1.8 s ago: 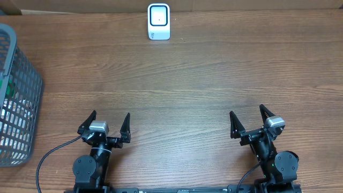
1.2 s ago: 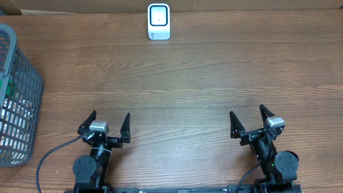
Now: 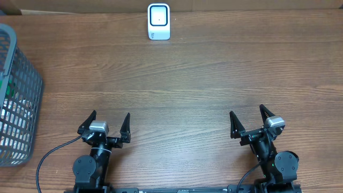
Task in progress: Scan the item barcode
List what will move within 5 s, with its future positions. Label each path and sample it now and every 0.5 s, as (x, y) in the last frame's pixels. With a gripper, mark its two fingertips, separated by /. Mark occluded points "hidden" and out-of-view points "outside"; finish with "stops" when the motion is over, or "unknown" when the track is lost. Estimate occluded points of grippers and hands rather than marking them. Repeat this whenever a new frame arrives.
robot's left gripper: (97, 111)/(125, 114) (97, 110)/(125, 114) (101, 111)/(129, 117) (94, 106)/(126, 114) (102, 84)/(132, 90) (119, 86)/(139, 87) (78, 69)/(107, 62) outside/(13, 58) outside outside outside

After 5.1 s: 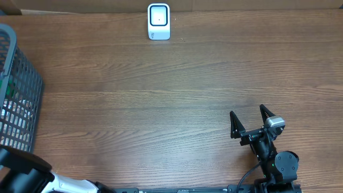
beige and brown snack pouch: (11, 122) (11, 122) (11, 122) (11, 122) (11, 121) (11, 120) (11, 119) (5, 104) (1, 88) (11, 74) (51, 63)
robot's left gripper: outside outside outside/(8, 111) outside/(9, 104) outside/(17, 105) (4, 121)/(21, 110) (11, 118)/(19, 113) outside/(6, 95) outside outside (45, 31)/(54, 24)

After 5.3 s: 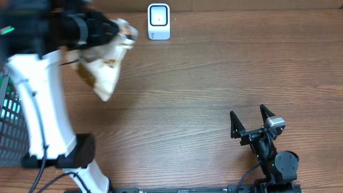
beige and brown snack pouch: (103, 59) (130, 70) (157, 81) (179, 90) stops
robot's left gripper: (112, 35)/(122, 33) (174, 67)/(183, 67) (178, 75)/(201, 75) (173, 65)/(197, 64) (140, 25)/(170, 25) (65, 16)/(102, 7) outside outside outside/(1, 78) outside/(12, 67) (3, 89)/(21, 74)

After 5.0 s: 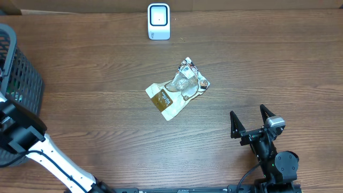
small jar with green lid: (10, 86) (10, 86) (8, 85) hidden hidden (50, 17) (117, 54) (139, 86) stops
robot's left gripper: (3, 89)/(21, 74) (8, 88)/(20, 79) (11, 92)/(21, 82) outside outside (47, 24)/(61, 14) (121, 63)/(136, 61) (131, 84)/(144, 83) (129, 89)/(145, 86) (119, 80)/(141, 75) (85, 45)/(113, 36)

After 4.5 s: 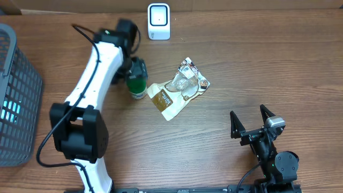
teal wipes packet: (9, 110) (9, 110) (9, 110) (9, 110) (9, 110) (9, 110) (10, 110) (12, 110) (14, 109) (15, 106) (15, 106)
robot's left gripper: (119, 80)/(141, 75) (85, 45)/(113, 36) outside/(1, 44) outside outside (0, 116)/(9, 101) (3, 119)/(12, 104) (6, 112)/(6, 111) (9, 106)/(9, 106) outside outside/(2, 89)

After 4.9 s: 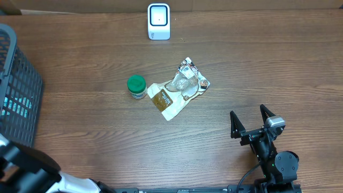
teal wipes packet: (15, 106) (15, 106) (15, 106) (15, 106) (15, 106) hidden (46, 55) (79, 71) (123, 92) (127, 98) (126, 108)
robot's left gripper: outside (11, 115)/(17, 100) (12, 118)/(19, 105) (13, 114)/(19, 103) (18, 107)/(19, 107) (8, 100)/(8, 100) (2, 71)/(2, 71) (108, 72)/(108, 72) (125, 100)/(126, 100) (122, 101)/(131, 100) (117, 100)/(136, 98)

